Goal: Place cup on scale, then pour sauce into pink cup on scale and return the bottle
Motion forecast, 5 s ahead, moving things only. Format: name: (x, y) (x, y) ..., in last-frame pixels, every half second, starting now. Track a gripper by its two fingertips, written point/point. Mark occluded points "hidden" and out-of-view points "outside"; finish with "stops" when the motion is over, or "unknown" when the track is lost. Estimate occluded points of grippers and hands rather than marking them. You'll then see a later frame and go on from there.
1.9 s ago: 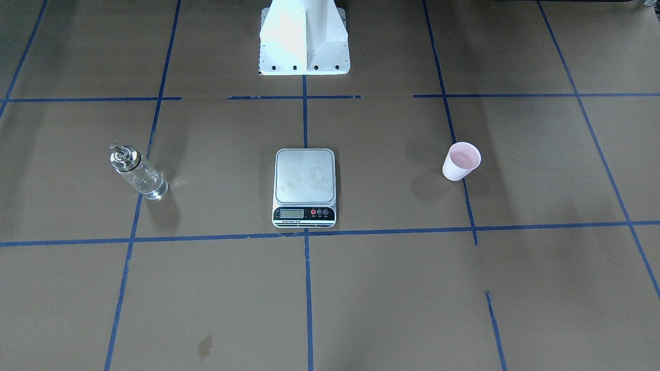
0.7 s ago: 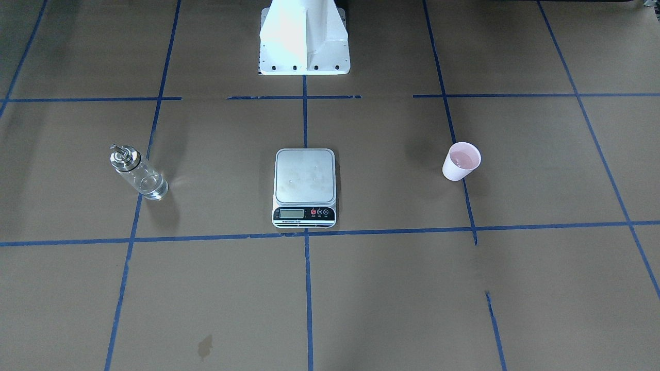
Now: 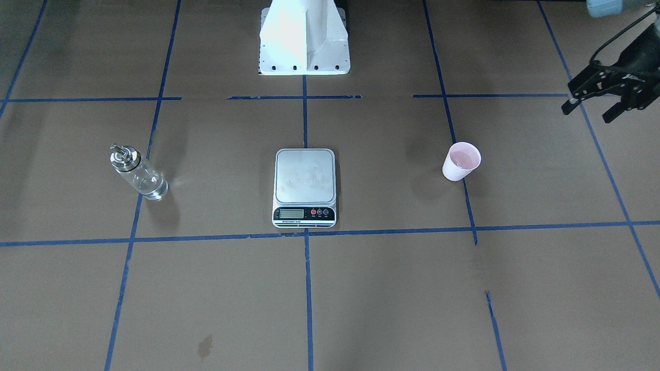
pink cup: (461, 162) (461, 162) (461, 162) (461, 162) (461, 162) (457, 161) (417, 156) (377, 153) (332, 161) (308, 165) (306, 167)
robot's left gripper: (603, 121)/(565, 112) (533, 133)/(499, 137) (500, 146)/(468, 153) (491, 152)/(461, 159) (486, 159)/(464, 163) (472, 158)/(471, 158) (449, 144)/(447, 144) (387, 147)/(386, 148) (336, 156)/(335, 157) (323, 159)/(321, 159) (321, 161)/(320, 162)

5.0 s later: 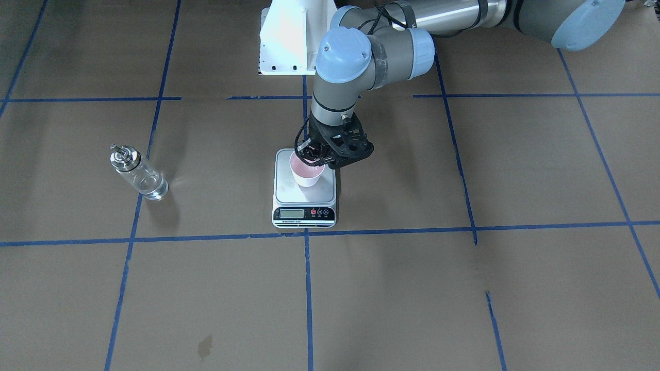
robot's left gripper: (321, 161)/(320, 162) (331, 157)/(311, 164) (358, 153)/(319, 162) (416, 142)/(374, 146) (462, 142)/(416, 143) (505, 142)/(457, 138) (542, 147)/(493, 139) (558, 149)/(509, 139) (569, 151)/(518, 141) stops
robot's right gripper: outside outside outside outside (88, 106)/(49, 107) (151, 106)/(113, 106) (160, 113)/(120, 113) (157, 133)/(119, 136) (148, 139)/(109, 142) (155, 150)/(116, 151) (159, 154)/(120, 155)

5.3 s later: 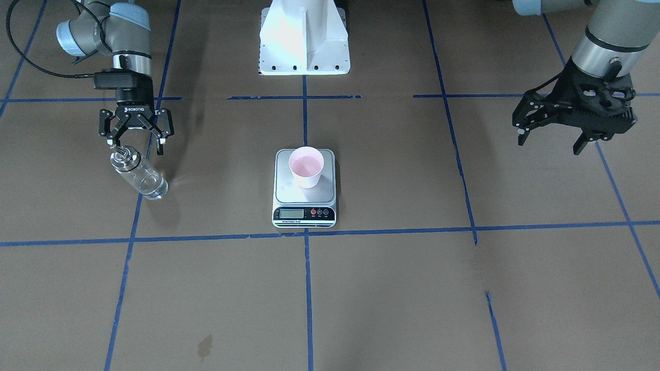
clear glass bottle with metal spout: (139, 173) (139, 173) (139, 173) (139, 173) (141, 173) (144, 172) (147, 167) (150, 160) (152, 153) (160, 154) (168, 157)
robot's left gripper: (573, 152)/(522, 143) (572, 153)/(521, 144) (572, 153)/(521, 144) (571, 153)/(520, 144) (571, 153)/(520, 144) (571, 153)/(520, 144) (572, 153)/(521, 144) (577, 152)/(526, 143) (601, 154)/(547, 144) (650, 160)/(593, 147) outside/(636, 174)
robot's right gripper: (158, 156)/(119, 156) (157, 161)/(118, 161) (159, 169)/(119, 169) (158, 174)/(118, 174) (156, 180)/(116, 179) (159, 184)/(128, 184) (164, 179)/(134, 181) (169, 170)/(136, 171) (171, 169)/(135, 168) (177, 171)/(143, 168) (182, 176)/(150, 169)

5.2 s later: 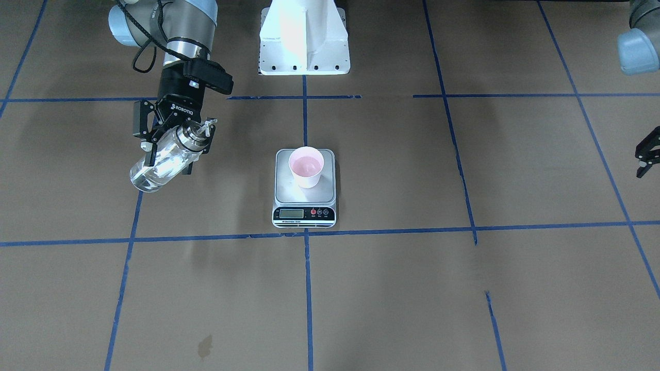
clear glass bottle with metal spout: (171, 158) (183, 158) (199, 166) (211, 170) (215, 169) (219, 167) (224, 164) stops
robot's left gripper: outside/(651, 179) outside outside outside outside outside stops
robot's right gripper: (183, 175)/(151, 167) (191, 174)/(165, 165) (210, 185)/(189, 174) (219, 189)/(204, 177) (219, 188)/(210, 174) (219, 186)/(215, 170) (224, 183)/(221, 166) stops

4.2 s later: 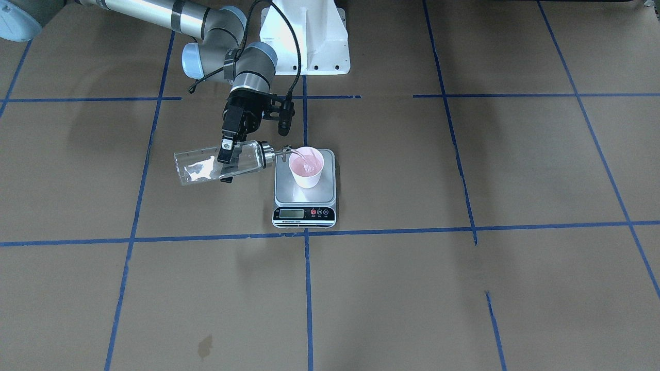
clear glass bottle with metal spout: (226, 163) (225, 163) (225, 163) (225, 163) (228, 162) (230, 159) (232, 151) (206, 154) (181, 158) (155, 162) (130, 168)
robot's right gripper: (224, 182)/(221, 165) (222, 183)/(220, 166) (222, 183)/(221, 166) (224, 182)/(221, 165) (229, 181)/(223, 164) (234, 180)/(224, 164) (239, 170)/(223, 155) (242, 167)/(215, 158) (207, 176)/(174, 172) (171, 176)/(138, 175) (144, 182)/(115, 179)

